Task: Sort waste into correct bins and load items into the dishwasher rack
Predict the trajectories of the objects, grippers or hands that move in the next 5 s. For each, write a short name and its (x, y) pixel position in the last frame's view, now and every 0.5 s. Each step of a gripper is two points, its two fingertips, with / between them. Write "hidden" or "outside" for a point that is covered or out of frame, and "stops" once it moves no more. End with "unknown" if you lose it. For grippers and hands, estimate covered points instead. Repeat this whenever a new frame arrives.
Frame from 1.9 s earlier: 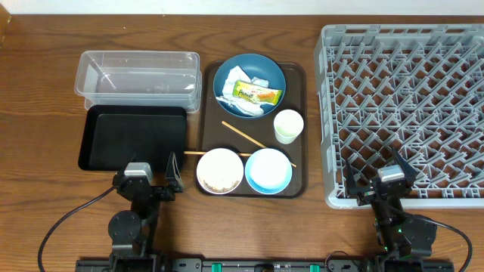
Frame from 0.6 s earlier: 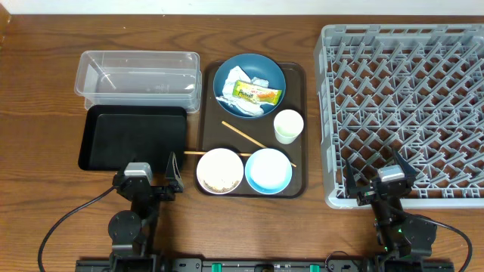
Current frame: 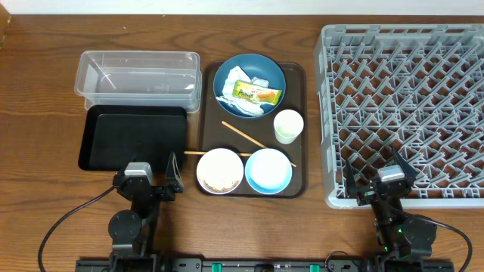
robot's left gripper: (138, 154)/(173, 154) (137, 153)/(173, 153) (137, 141)/(175, 144) (148, 72)/(187, 81) (179, 44)/(214, 54) (211, 46)/(241, 59) (212, 50)/(244, 59) (229, 52)/(263, 61) (227, 55)/(261, 61) (231, 37)/(267, 41) (231, 30)/(266, 33)
robot's right gripper: (348, 159)/(390, 149) (348, 159)/(390, 149) (352, 153)/(398, 143) (363, 139)/(416, 124) (362, 89)/(411, 67) (346, 65)/(385, 46) (349, 28)/(391, 10) (359, 17)/(402, 7) (346, 17)/(387, 8) (344, 24)/(384, 16) (341, 36)/(380, 30)

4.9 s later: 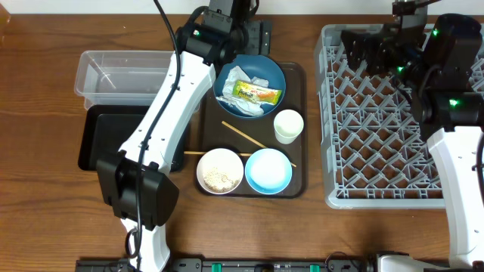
yellow-green snack wrapper: (256, 93) (256, 93) (256, 94) (255, 96) (254, 95) (235, 71) (187, 57) (169, 69) (151, 80) (145, 74) (137, 69)
crumpled white napkin: (241, 91) (241, 91) (242, 93) (243, 95) (241, 92) (221, 74) (171, 62) (156, 73) (141, 84) stops
robot's left gripper: (232, 30)/(266, 33) (232, 54)/(262, 55) (226, 79)/(254, 75) (227, 88)/(251, 85) (241, 86)/(242, 86) (215, 36)/(216, 36) (144, 46)/(144, 46) (130, 66)/(144, 60) (126, 68)/(145, 59) (124, 53)/(133, 48) (114, 47)/(141, 39)
robot's right gripper: (342, 34)/(381, 27) (339, 47)/(377, 43) (339, 51)/(376, 47) (339, 51)/(376, 47) (339, 52)/(376, 48) (340, 51)/(378, 47) (340, 51)/(378, 47) (340, 53)/(377, 50) stops

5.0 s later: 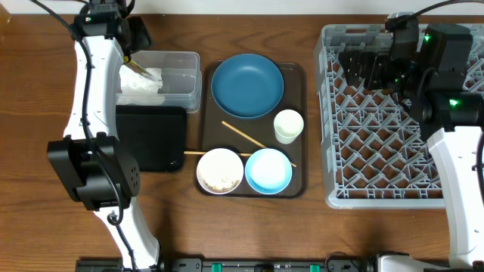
yellow-green snack wrapper: (137, 69) (140, 79) (141, 85) (139, 85) (140, 73) (155, 78) (164, 69) (158, 61) (156, 62) (167, 64) (170, 62)
robot's left gripper: (113, 47)/(140, 38) (118, 53)/(136, 48) (108, 73)/(133, 64) (107, 76)/(134, 68) (123, 55)/(131, 53) (139, 59)/(163, 56) (138, 49)/(155, 42) (127, 55)/(128, 54) (134, 47)/(159, 31) (149, 53)/(163, 37) (151, 50)/(162, 30)
robot's right gripper: (340, 55)/(377, 52) (340, 56)/(377, 53) (340, 55)/(377, 52) (340, 55)/(377, 52) (340, 55)/(377, 52) (340, 55)/(377, 52) (340, 55)/(377, 52) (340, 56)/(377, 52) (340, 56)/(377, 52) (262, 47)/(290, 32) (193, 74)/(213, 61)

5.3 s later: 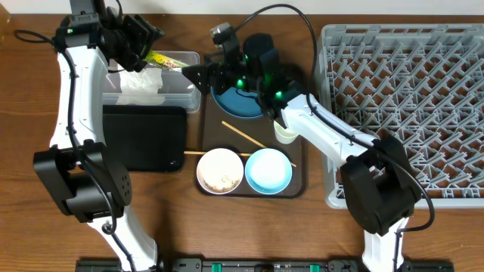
yellow-green snack wrapper: (167, 61) (168, 65) (173, 69) (182, 68) (183, 74) hidden hidden (250, 91) stops
robot's left gripper: (152, 54)/(163, 34) (155, 54)/(167, 36) (158, 59)/(171, 42) (160, 58)/(174, 42) (145, 60)/(163, 46) (118, 41)/(140, 27) (145, 46)/(170, 40) (220, 55)/(247, 61) (228, 73)/(254, 80) (231, 79)/(256, 86) (247, 85)/(247, 86)
robot's right gripper: (184, 71)/(203, 58) (178, 78)/(196, 63) (175, 84)/(191, 69) (186, 75)/(186, 75) (181, 77)/(191, 69) (174, 86)/(193, 72) (256, 57)/(289, 51) (340, 49)/(374, 58) (343, 53)/(377, 62) stops

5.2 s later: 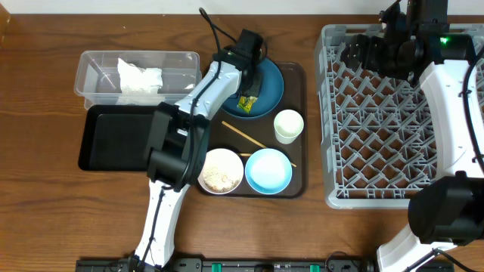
yellow-green snack wrapper: (250, 94) (172, 54) (165, 82) (173, 84) (173, 84) hidden hidden hidden (173, 84) stops
robot's left gripper: (246, 86)/(246, 86) (158, 42)/(159, 42) (137, 71)/(163, 67) (134, 64)/(163, 58) (175, 63)/(205, 61) (221, 77)/(249, 82) (241, 89)/(269, 96) (243, 91)/(271, 96) (247, 104)/(275, 108) (252, 105)/(277, 106) (258, 121)/(278, 120)
robot's right gripper: (343, 55)/(377, 63) (343, 55)/(377, 63) (342, 55)/(377, 63) (341, 56)/(376, 63) (328, 62)/(362, 66) (337, 66)/(372, 72) (356, 64)/(394, 70) (356, 69)/(394, 75) stops

